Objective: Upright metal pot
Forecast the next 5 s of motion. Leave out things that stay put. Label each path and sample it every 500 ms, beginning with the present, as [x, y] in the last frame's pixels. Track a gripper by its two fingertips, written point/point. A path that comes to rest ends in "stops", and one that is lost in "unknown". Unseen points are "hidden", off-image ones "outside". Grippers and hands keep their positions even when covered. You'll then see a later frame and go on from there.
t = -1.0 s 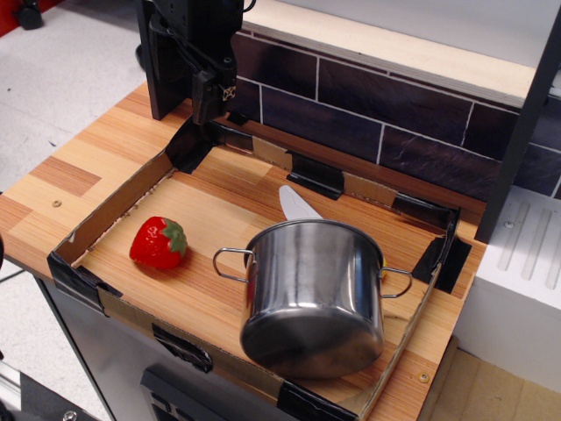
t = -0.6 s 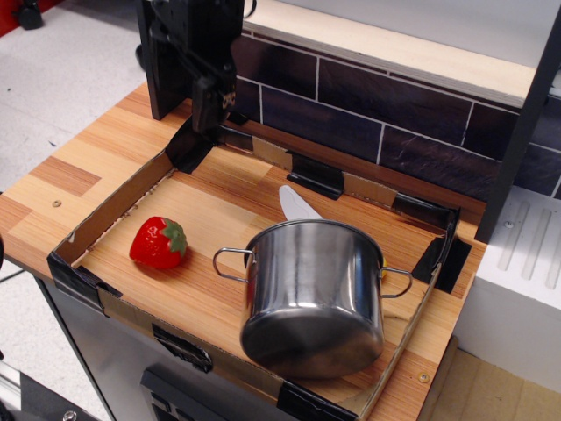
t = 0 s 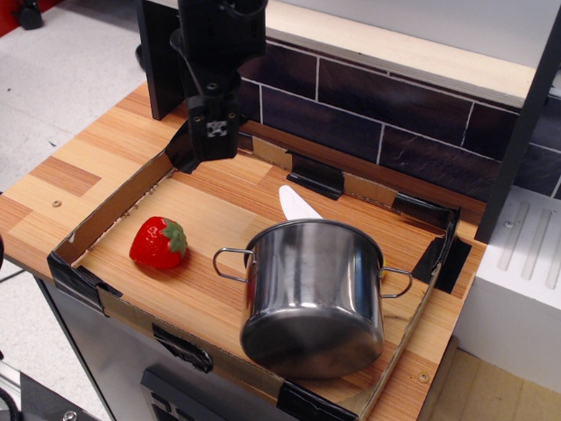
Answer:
stainless steel pot: [313, 296] [313, 296] [313, 296] [313, 296] [313, 296] [317, 296] [320, 279] [311, 264] [313, 262] [326, 307] [330, 298]
white toy knife with yellow handle: [331, 235] [331, 235] [331, 235] [331, 235] [331, 235] [331, 235] [331, 235] [331, 235] [331, 235] [329, 235] [319, 238]
black robot gripper: [215, 159]/[211, 133] [173, 241]/[187, 206] [178, 288]/[196, 243] [204, 315]/[221, 261] [217, 321]/[232, 261] [227, 288]/[233, 268] [230, 275]/[233, 263] [227, 253]/[229, 240] [223, 258]/[222, 246] [207, 274]/[217, 235] [198, 275]/[213, 233]

